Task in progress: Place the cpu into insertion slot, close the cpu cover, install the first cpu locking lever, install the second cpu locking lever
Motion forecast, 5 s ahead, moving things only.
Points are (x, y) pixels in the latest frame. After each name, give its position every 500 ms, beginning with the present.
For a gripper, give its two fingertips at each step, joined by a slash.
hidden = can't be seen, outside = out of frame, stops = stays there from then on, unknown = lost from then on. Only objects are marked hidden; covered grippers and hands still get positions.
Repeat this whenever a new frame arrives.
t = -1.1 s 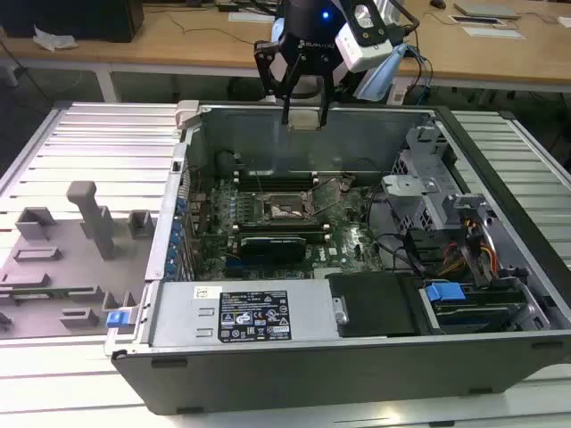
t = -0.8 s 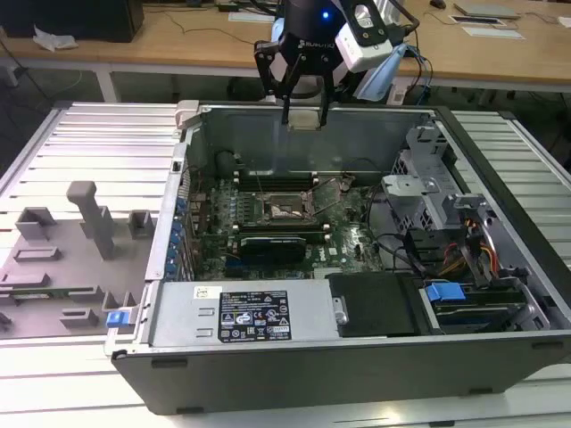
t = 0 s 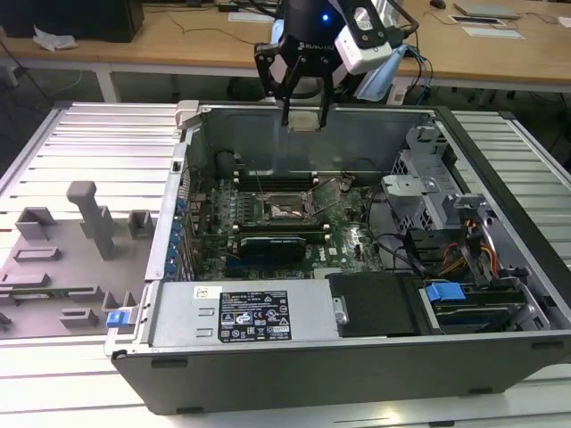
square silver CPU: (304, 121) (304, 125) (303, 130) (302, 134) (302, 138) (301, 141) (301, 144) (301, 146) (300, 149) (300, 151) (300, 154)
gripper: (318, 125)/(287, 123) (318, 129)/(286, 128) (317, 134)/(286, 133) (316, 138)/(286, 137) (316, 141)/(286, 140) (315, 144)/(285, 143) (315, 146)/(285, 145) (315, 149)/(285, 147) (314, 152)/(285, 150) (314, 155)/(285, 154) (315, 158)/(286, 154)

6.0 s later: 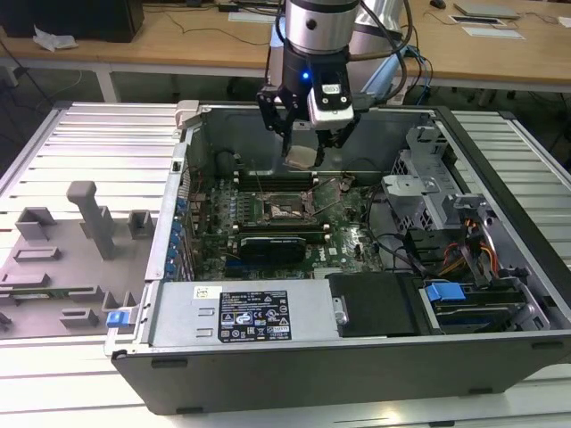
square silver CPU: (301, 158) (301, 160) (302, 163) (302, 165) (302, 167) (302, 169) (303, 171) (303, 173) (303, 175) stops
gripper: (316, 163)/(289, 155) (317, 167)/(290, 157) (317, 170)/(292, 158) (317, 173)/(293, 160) (316, 175)/(295, 161) (316, 177)/(296, 162) (316, 179)/(298, 163) (315, 182)/(299, 165) (314, 185)/(301, 167) (314, 187)/(303, 169) (313, 189)/(304, 170)

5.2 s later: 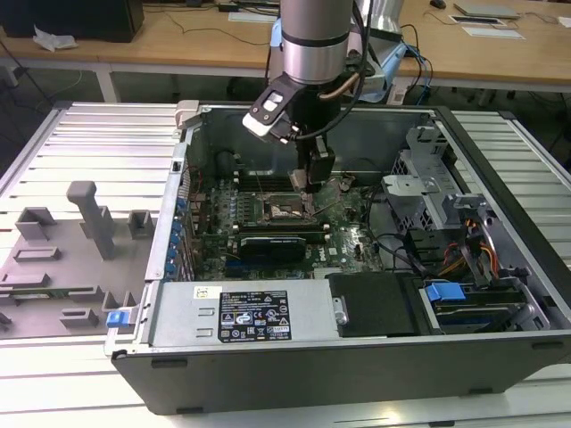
square silver CPU: (304, 180) (305, 183) (305, 185) (303, 188) (301, 191) (301, 193) (299, 194) (297, 196) (294, 198) (290, 199) (288, 202)
gripper: (312, 190)/(305, 171) (311, 192)/(306, 173) (309, 195)/(308, 176) (305, 201)/(304, 182) (303, 203)/(301, 184) (303, 205)/(300, 186) (303, 206)/(298, 187) (299, 206)/(295, 188) (296, 208)/(292, 190) (292, 210)/(290, 192) (288, 214)/(287, 195)

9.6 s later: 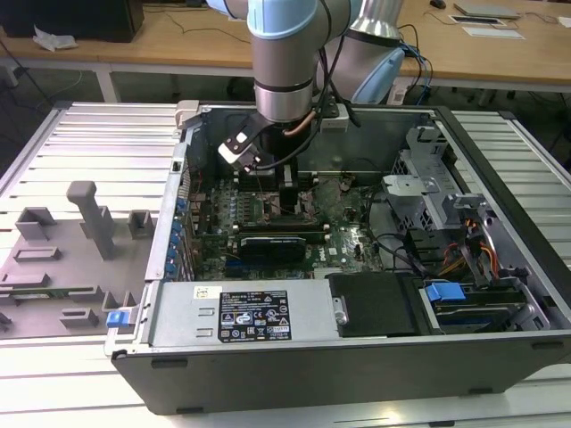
gripper: (288, 214)/(286, 196) (287, 208)/(287, 203) (287, 205)/(287, 205) (287, 205)/(287, 205) (287, 207)/(287, 207) (287, 203)/(287, 203) (288, 196)/(288, 196) (289, 182)/(289, 182) stops

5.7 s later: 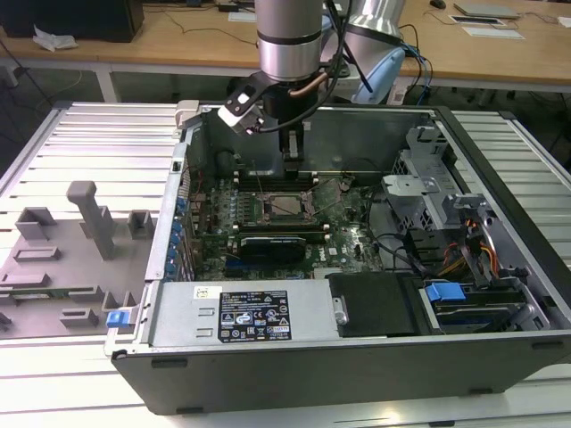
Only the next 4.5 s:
gripper: (292, 179)/(292, 179) (295, 179)/(295, 179) (298, 179)/(298, 179) (301, 179)/(301, 179) (313, 179)/(313, 179) (318, 179)/(318, 179) (325, 179)/(325, 179) (332, 179)/(332, 179) (340, 180)/(340, 179) (351, 180)/(351, 180)

